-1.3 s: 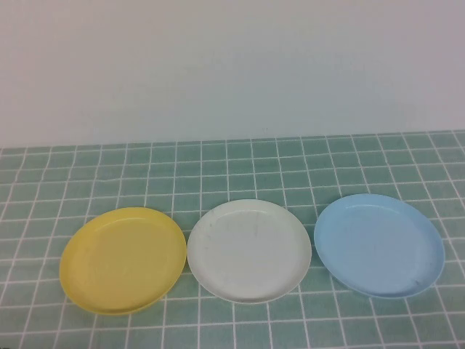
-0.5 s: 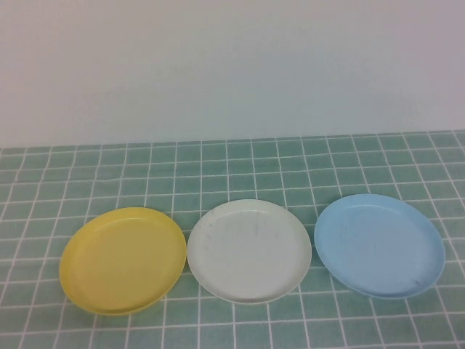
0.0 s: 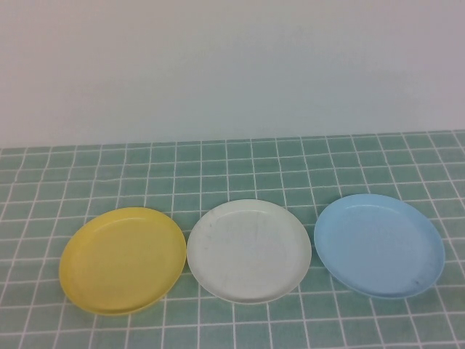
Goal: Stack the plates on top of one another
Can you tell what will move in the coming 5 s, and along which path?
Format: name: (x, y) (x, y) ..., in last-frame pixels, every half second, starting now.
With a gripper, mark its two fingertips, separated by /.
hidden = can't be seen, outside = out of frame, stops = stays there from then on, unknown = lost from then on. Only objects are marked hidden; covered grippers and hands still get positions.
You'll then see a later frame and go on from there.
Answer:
yellow plate: (124, 260) (124, 260) (124, 260) (124, 260) (124, 260) (124, 260) (124, 260) (124, 260) (135, 222) (146, 185) (190, 197)
robot's left gripper: outside outside outside (26, 210)/(26, 210) (29, 186)/(40, 184) (45, 233)/(72, 227) (53, 258)/(75, 254) (58, 264)/(73, 261) (66, 263)/(66, 263) (56, 211)/(57, 211) (165, 192)/(165, 192)

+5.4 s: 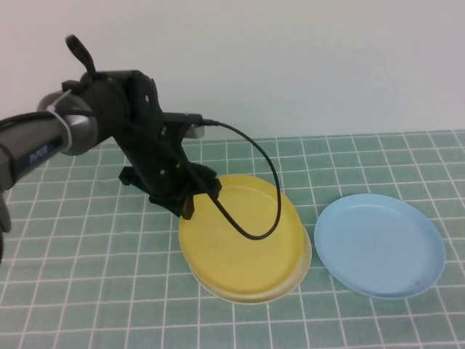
yellow plate: (242, 235) (247, 243) (251, 250) stops
blue plate: (379, 246) (379, 246) (379, 246) (379, 246) (379, 246) (379, 246) (382, 239) (388, 224) (308, 227) (250, 235) (248, 241)
robot's left gripper: (188, 213)/(189, 213) (194, 227)/(200, 228) (177, 207)/(183, 208) (161, 103)/(161, 103) (70, 151)/(70, 151) (63, 155)/(63, 155) (62, 147)/(62, 147) (58, 148)/(58, 148) (43, 144)/(43, 144) (25, 166)/(25, 166) (18, 170)/(18, 170)
robot's right gripper: outside outside outside outside (444, 248)/outside (426, 239)/(447, 240) (426, 250)/(434, 249) (437, 227)/(438, 227) (377, 161)/(378, 161) (286, 203)/(287, 202) (297, 210)/(298, 209)

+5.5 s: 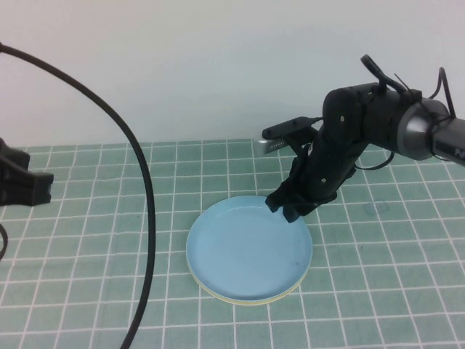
robot's left gripper: (18, 163)/(18, 163) (22, 188)/(22, 188) (12, 262)/(12, 262) (10, 297)/(10, 297) (9, 298)/(9, 298) (7, 297)/(7, 297) stops
robot's right gripper: (288, 217)/(300, 212) (313, 166)/(314, 166) (335, 139)/(335, 139) (426, 241)/(427, 240) outside outside outside outside outside stops

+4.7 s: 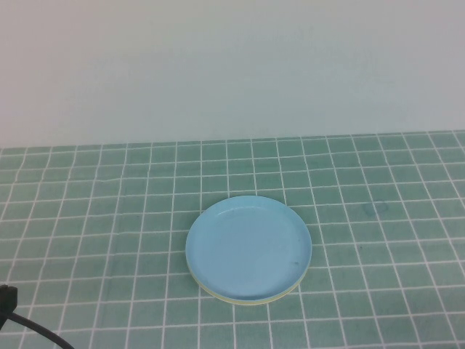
robot's left gripper: (7, 296)/(7, 296) (5, 298)/(6, 298) outside outside outside outside outside outside outside stops

